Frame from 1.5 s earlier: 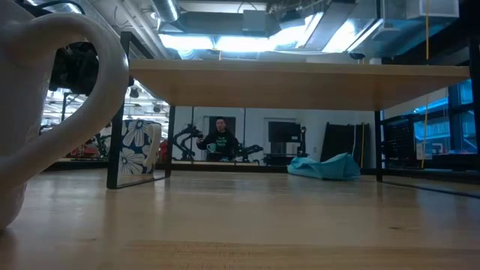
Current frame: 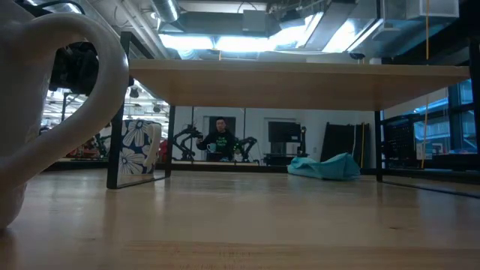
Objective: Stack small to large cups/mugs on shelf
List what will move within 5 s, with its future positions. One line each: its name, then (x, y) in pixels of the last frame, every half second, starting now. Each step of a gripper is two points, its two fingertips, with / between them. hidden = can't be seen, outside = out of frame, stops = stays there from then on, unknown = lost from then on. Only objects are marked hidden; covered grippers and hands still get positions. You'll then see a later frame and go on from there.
left gripper: (132, 82)/(113, 81) (132, 82)/(113, 81) (131, 79)/(109, 81) (121, 87)/(91, 92) stops

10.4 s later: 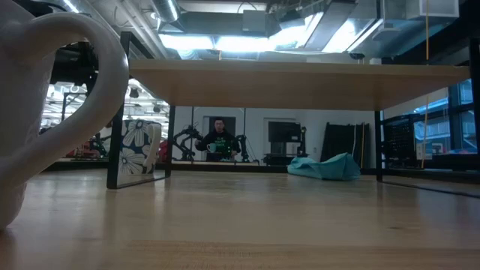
tall white cup: hidden hidden hidden (344, 19) (346, 25) (348, 22) (360, 20) (373, 28) stops
left gripper: (121, 87)/(91, 92) (121, 87)/(91, 92) (121, 87)/(91, 92) (121, 87)/(91, 92) (121, 87)/(91, 92) (121, 87)/(91, 92) (121, 87)/(91, 92) (121, 87)/(91, 90) (136, 57)/(89, 53) (154, 19)/(86, 8) (222, 29)/(159, 17)

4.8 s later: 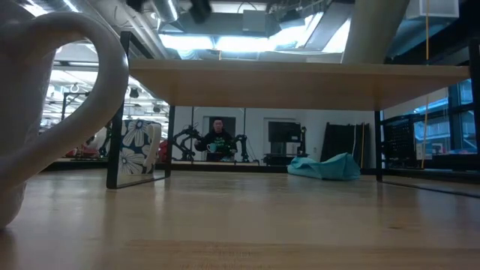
left gripper: (201, 21)/(139, 11) (254, 40)/(190, 28) (279, 50)/(214, 36) (281, 58)/(215, 40) (276, 63)/(213, 38) (277, 64)/(211, 33) (280, 66)/(212, 37) (286, 69)/(216, 42) (294, 71)/(217, 46) (306, 68)/(235, 51) (322, 62)/(265, 58)

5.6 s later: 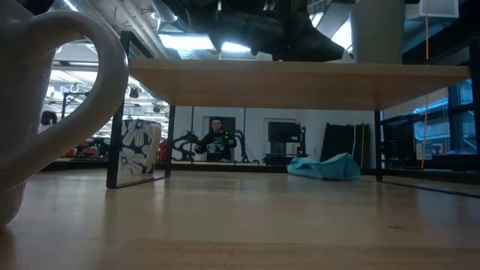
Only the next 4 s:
left gripper: (341, 54)/(300, 66) (361, 57)/(330, 63) (340, 50)/(305, 58) (277, 16)/(237, 31) (191, 16)/(178, 2) (157, 25)/(150, 12) (150, 27)/(144, 14) (157, 30)/(136, 23) (148, 40)/(118, 38)

